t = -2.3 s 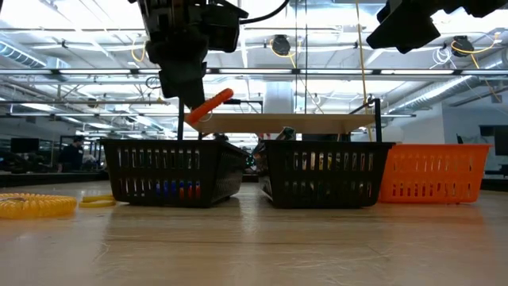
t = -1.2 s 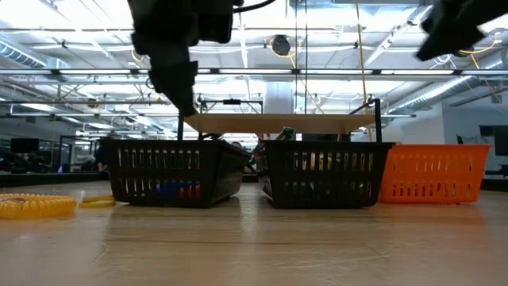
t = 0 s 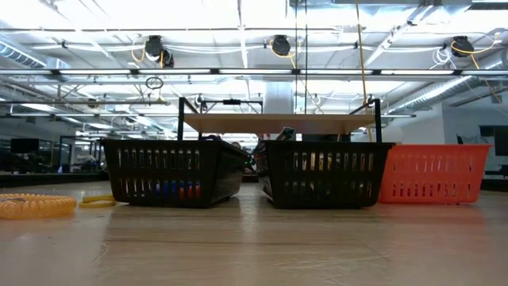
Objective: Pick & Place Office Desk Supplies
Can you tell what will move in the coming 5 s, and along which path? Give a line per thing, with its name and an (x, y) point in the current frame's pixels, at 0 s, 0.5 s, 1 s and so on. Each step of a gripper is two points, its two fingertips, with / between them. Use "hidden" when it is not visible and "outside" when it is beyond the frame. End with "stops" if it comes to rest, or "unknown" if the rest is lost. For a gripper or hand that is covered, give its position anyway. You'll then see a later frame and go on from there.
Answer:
robot's left gripper: outside (183, 8)/outside outside outside outside outside outside outside outside outside outside

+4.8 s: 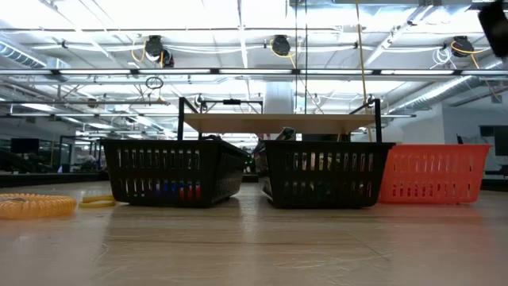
red rubber band: hidden (481, 14) (396, 81) (381, 83) (382, 100) (386, 113) hidden hidden hidden hidden hidden
robot's left gripper: outside outside outside outside outside outside outside (93, 112)/(88, 99) (29, 114)/(10, 101) (12, 170)/outside (30, 192)/(23, 190)
robot's right gripper: outside outside (389, 12)/(389, 12) (377, 24)/(377, 24) (378, 51)/(378, 51) (381, 61)/(381, 61) (393, 22)/(384, 38) outside outside outside outside

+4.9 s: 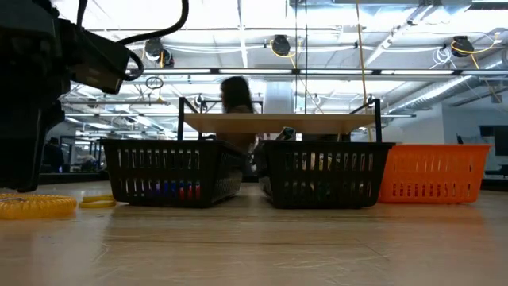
yellow spiral keychain: (35, 206) (35, 206) (37, 191) (39, 172) (93, 119) (178, 66) hidden hidden hidden hidden hidden
robot's left gripper: (31, 190)/(24, 188) (25, 199)/(20, 198) (16, 218)/(12, 219) (14, 195)/(14, 195) (73, 80)/(72, 80) (179, 46)/(179, 46) (193, 63)/(193, 59) (185, 68)/(187, 54) (98, 110)/(94, 101) (76, 162)/(74, 154) (90, 172)/(90, 167)

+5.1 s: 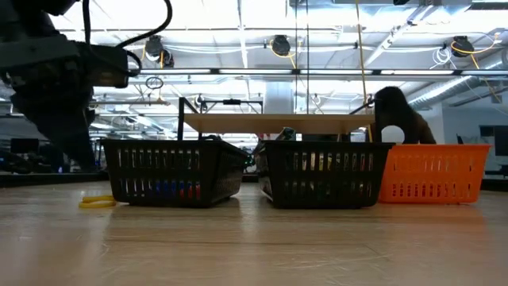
yellow rubber band: (98, 201) (97, 201) (97, 201) (96, 199) (96, 188) (146, 38) (180, 18) (209, 31) (230, 38) (266, 36) (288, 36)
robot's left gripper: (93, 171)/(92, 167) (108, 190)/(99, 196) (96, 216)/(86, 222) (96, 215)/(96, 215) (104, 163)/(104, 163) outside outside outside outside outside outside
robot's right gripper: outside outside outside outside outside outside outside outside/(292, 14) (284, 2)/(282, 21) (278, 16)/(276, 35) (268, 22)/(266, 41)

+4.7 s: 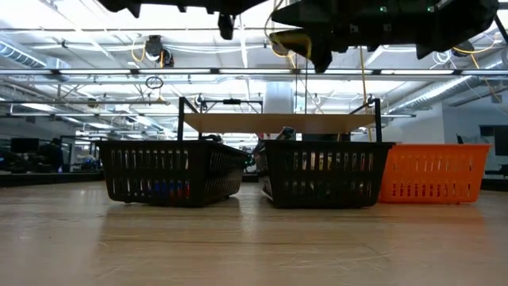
yellow rubber band: (286, 33) (290, 37) (295, 41) (307, 46) (349, 60) (382, 81) (402, 112) hidden hidden hidden hidden
robot's left gripper: outside outside outside outside (260, 5)/outside (257, 16)/(262, 2) (257, 17)/(262, 3) (258, 17)/(262, 4) (247, 39)/(252, 31) (228, 51)/(234, 56) (158, 126)/(154, 125)
robot's right gripper: (275, 17)/(273, 35) (267, 27)/(266, 38) (268, 47)/(268, 47) (284, 41)/(284, 41) (312, 40)/(312, 40) (361, 83)/(361, 83) (375, 102)/(375, 103) (374, 96)/(377, 110) (334, 43)/(333, 56) (321, 41)/(326, 42) (317, 48)/(321, 47)

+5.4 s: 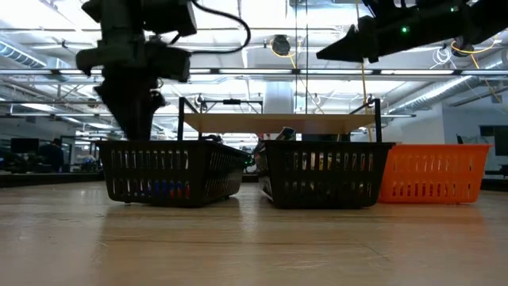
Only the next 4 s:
robot's left gripper: (147, 143)/(137, 139) (136, 177)/(123, 176) (137, 189)/(123, 191) (134, 189)/(134, 189) (131, 162)/(131, 162) (133, 159)/(127, 159) (139, 166)/(126, 167) (138, 175)/(125, 176) (136, 187)/(121, 189)

